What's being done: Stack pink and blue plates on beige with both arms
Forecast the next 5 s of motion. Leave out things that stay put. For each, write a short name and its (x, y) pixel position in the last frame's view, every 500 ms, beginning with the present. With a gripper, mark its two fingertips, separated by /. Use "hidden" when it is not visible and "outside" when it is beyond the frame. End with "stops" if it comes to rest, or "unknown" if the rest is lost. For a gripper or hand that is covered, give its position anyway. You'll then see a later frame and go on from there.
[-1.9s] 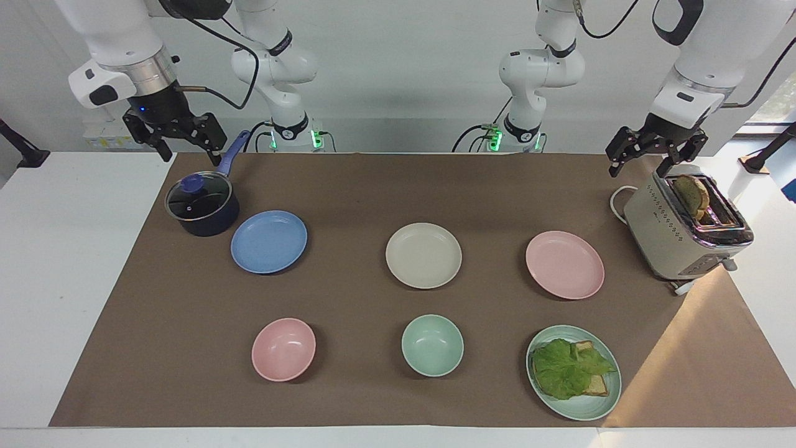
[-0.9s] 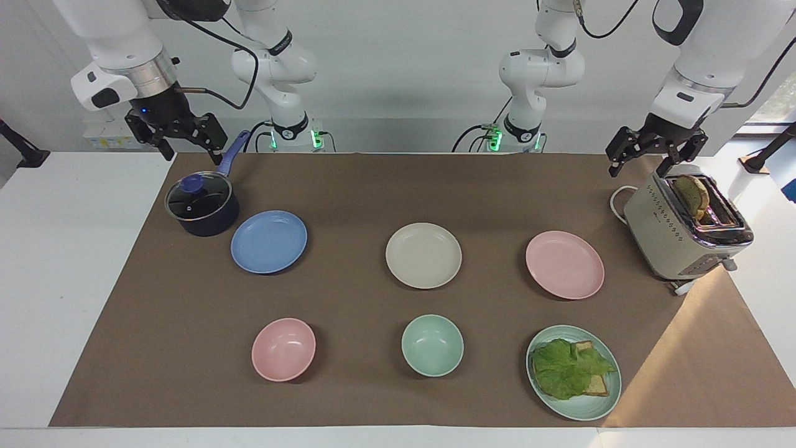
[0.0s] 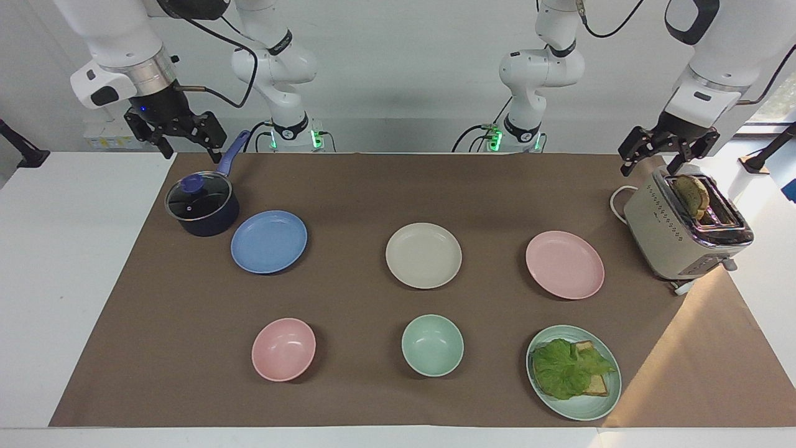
pink plate: (565, 265) (565, 265) (565, 265) (565, 265) (565, 265) (565, 265) (565, 265) (565, 265) (565, 265) (560, 256) (561, 230)
robot's left gripper: (628, 173)/(671, 171) (621, 186)/(660, 184) (621, 186)/(660, 183) (621, 186)/(659, 184) (605, 210)/(640, 207) (592, 235)/(623, 232) (585, 248)/(614, 244) (579, 251)/(607, 246) (586, 252)/(595, 250) (593, 244)/(595, 244) (595, 216)/(596, 216)

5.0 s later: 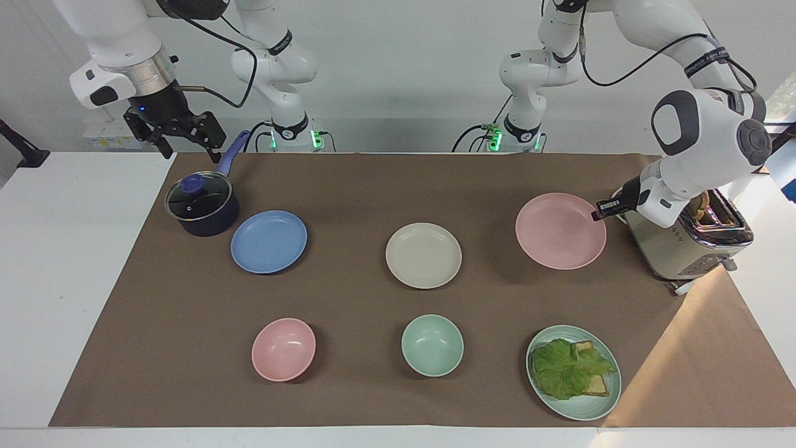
pink plate: (561, 230) (485, 228) (444, 242) (427, 252) stops
blue plate: (269, 241) (269, 241) (269, 241) (269, 241) (269, 241) (269, 241) (269, 241) (269, 241) (269, 241) (273, 240) (310, 230)
robot's left gripper: (595, 216)/(596, 216) (521, 212)/(523, 212) (476, 230)/(477, 230) (459, 241)/(460, 240) (452, 243)/(474, 239) (500, 254)/(530, 247) (586, 235)/(622, 232) (609, 204)/(651, 202) (618, 186)/(662, 184) stops
robot's right gripper: (171, 155)/(216, 159) (171, 155)/(216, 159) (172, 155)/(218, 159) (172, 155)/(218, 159) (172, 155)/(218, 159) (172, 157)/(217, 161) (191, 198)/(233, 199) (206, 231)/(241, 228) (220, 241)/(248, 237) (236, 243)/(244, 242) (252, 232)/(254, 232)

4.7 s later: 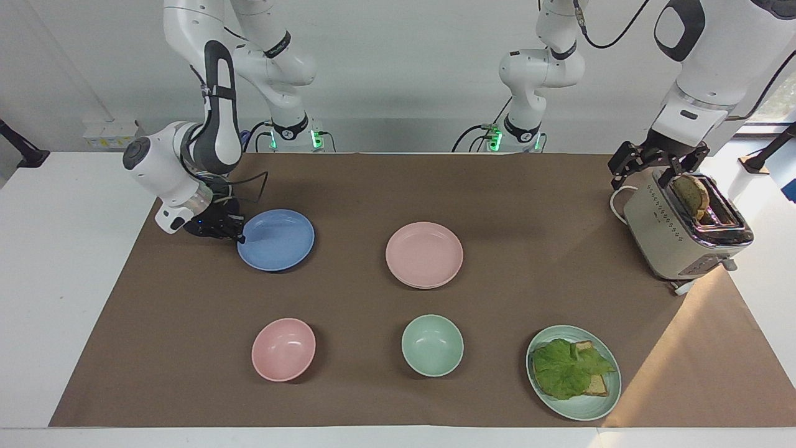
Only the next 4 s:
blue plate: (276, 239) (334, 224) (386, 232) (420, 246) (428, 249) stops
robot's right gripper: (241, 242)/(242, 241) (280, 221)/(282, 221) (360, 232)/(362, 232) (385, 245)/(386, 245) (389, 247)/(391, 247) (381, 244)/(394, 243) (315, 222)/(353, 221) (211, 187)/(256, 193) (189, 163)/(235, 169)

